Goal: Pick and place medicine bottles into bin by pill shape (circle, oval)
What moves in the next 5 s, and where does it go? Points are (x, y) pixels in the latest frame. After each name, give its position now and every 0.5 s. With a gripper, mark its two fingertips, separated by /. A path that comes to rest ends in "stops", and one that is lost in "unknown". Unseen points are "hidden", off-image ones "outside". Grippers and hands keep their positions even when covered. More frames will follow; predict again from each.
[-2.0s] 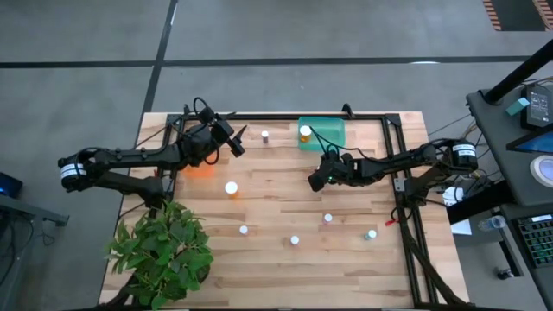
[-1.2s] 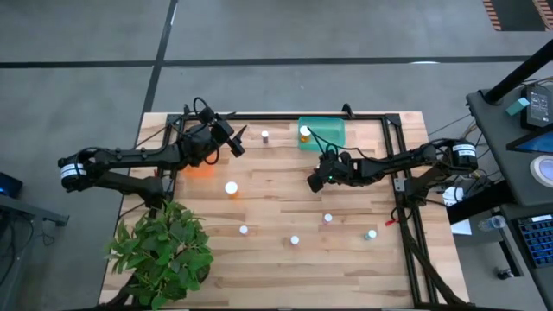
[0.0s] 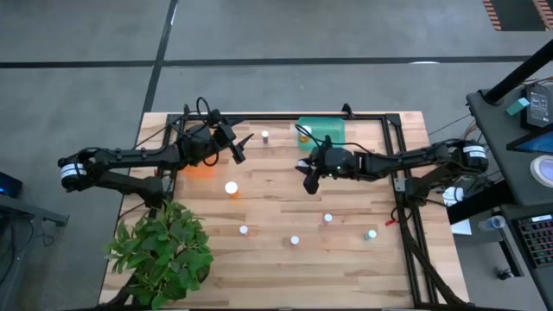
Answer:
purple medicine bottle with white cap: (304, 166) (282, 165) (262, 159) (266, 157) (262, 151) (261, 150) (260, 149) (260, 149) (256, 146) (248, 139) (235, 129)
robot's left gripper: (245, 120)/(253, 133) (245, 120)/(253, 133) (244, 121)/(252, 134) (251, 145)/(252, 159) (251, 146)/(253, 160) (254, 144)/(255, 159) (258, 144)/(259, 158) (257, 147)/(258, 154) (257, 148)/(257, 152) (247, 132)/(249, 135) (232, 120)/(235, 123)
robot's right gripper: (295, 166)/(297, 161) (273, 166)/(274, 161) (254, 159)/(256, 153) (260, 159)/(261, 154) (254, 152)/(255, 147) (253, 150)/(254, 144) (253, 150)/(254, 144) (254, 150)/(255, 145) (254, 153)/(256, 143) (278, 150)/(282, 137) (305, 156)/(310, 145)

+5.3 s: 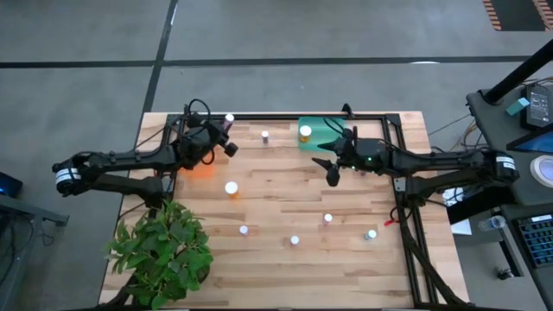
purple medicine bottle with white cap: (227, 123) (219, 127) (214, 132) (209, 135) (205, 138) (203, 141) (201, 141) (197, 139) (198, 140) (198, 137) (201, 132)
robot's left gripper: (226, 120)/(229, 123) (218, 126)/(221, 128) (210, 133)/(214, 135) (208, 136)/(212, 138) (200, 140)/(204, 141) (199, 142)/(203, 143) (198, 143)/(202, 144) (193, 139)/(197, 140) (194, 141)/(198, 142) (194, 139)/(198, 139) (201, 132)/(204, 133)

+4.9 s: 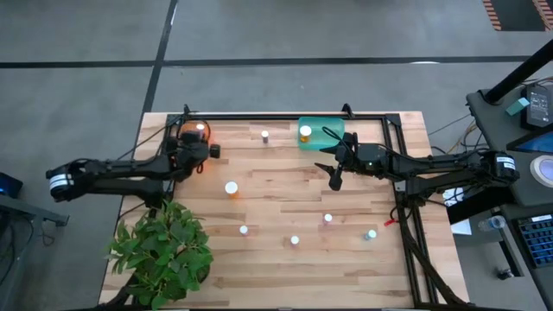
purple medicine bottle with white cap: (200, 132) (201, 130) (232, 136) (265, 154) (280, 160) (293, 166) stops
robot's left gripper: (200, 133)/(203, 133) (203, 132)/(207, 132) (241, 138)/(242, 141) (274, 154)/(274, 159) (297, 164)/(297, 168) (299, 166)/(299, 170) (300, 166)/(300, 170) (300, 166)/(300, 170) (300, 165)/(300, 170) (299, 161)/(299, 173) (299, 160)/(299, 174)
robot's right gripper: (315, 163)/(319, 151) (315, 163)/(319, 151) (312, 168)/(314, 155) (304, 172)/(306, 158) (299, 171)/(300, 157) (296, 170)/(298, 157) (293, 171)/(295, 157) (290, 170)/(291, 162) stops

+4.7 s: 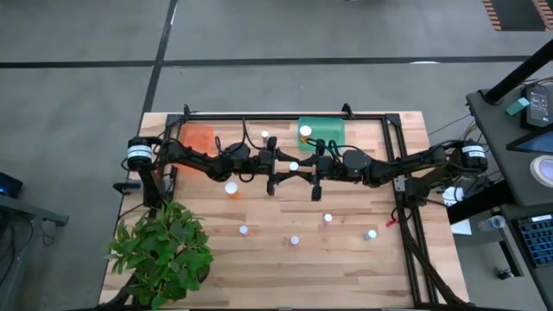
purple medicine bottle with white cap: (294, 168) (294, 168) (306, 165) (314, 171) (318, 185) (321, 195) (322, 197) stops
robot's left gripper: (299, 162)/(299, 173) (299, 159)/(299, 177) (298, 161)/(298, 180) (300, 159)/(300, 178) (313, 176)/(308, 196) (318, 187)/(310, 206) (326, 193)/(317, 211) (325, 196)/(318, 209) stops
robot's right gripper: (290, 169)/(291, 164) (290, 169)/(291, 164) (297, 166)/(298, 161) (318, 170)/(319, 165) (317, 191)/(317, 187) (319, 200)/(318, 197) (320, 203)/(319, 200) stops

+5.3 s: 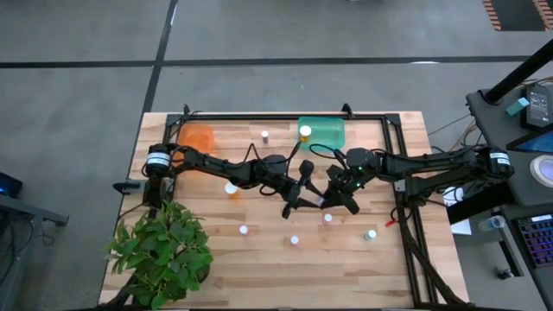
purple medicine bottle with white cap: (322, 200) (322, 200) (322, 200) (321, 197) (319, 194) (317, 185) (307, 174) (290, 176) (280, 180) stops
robot's left gripper: (324, 199)/(320, 208) (324, 201)/(321, 206) (323, 202)/(321, 206) (321, 203)/(321, 204) (322, 199)/(320, 203) (310, 184)/(306, 194) (297, 174)/(294, 184) (284, 168)/(282, 179) (276, 165)/(276, 176) stops
robot's right gripper: (320, 206)/(319, 203) (320, 206)/(319, 203) (319, 205)/(318, 200) (319, 203)/(317, 200) (317, 201)/(316, 198) (313, 185)/(313, 181) (304, 175)/(305, 171) (282, 178)/(283, 174) (274, 182)/(274, 178) stops

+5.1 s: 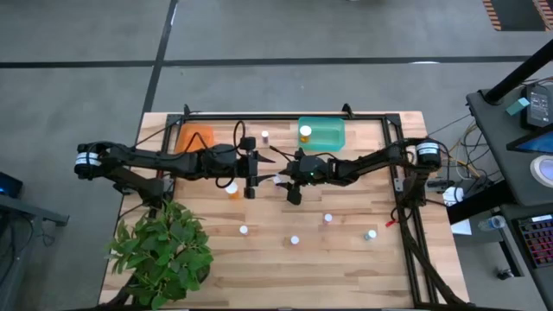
robot's left gripper: (275, 163)/(275, 174) (275, 164)/(276, 175) (287, 170)/(288, 180) (279, 176)/(280, 187) (277, 174)/(278, 186) (277, 175)/(278, 187) (278, 177)/(278, 185) (278, 178)/(278, 183) (266, 158)/(267, 164) (216, 125)/(221, 128) (200, 120)/(205, 122)
robot's right gripper: (277, 183)/(278, 174) (300, 181)/(301, 172) (325, 175)/(326, 164) (334, 171)/(336, 161) stops

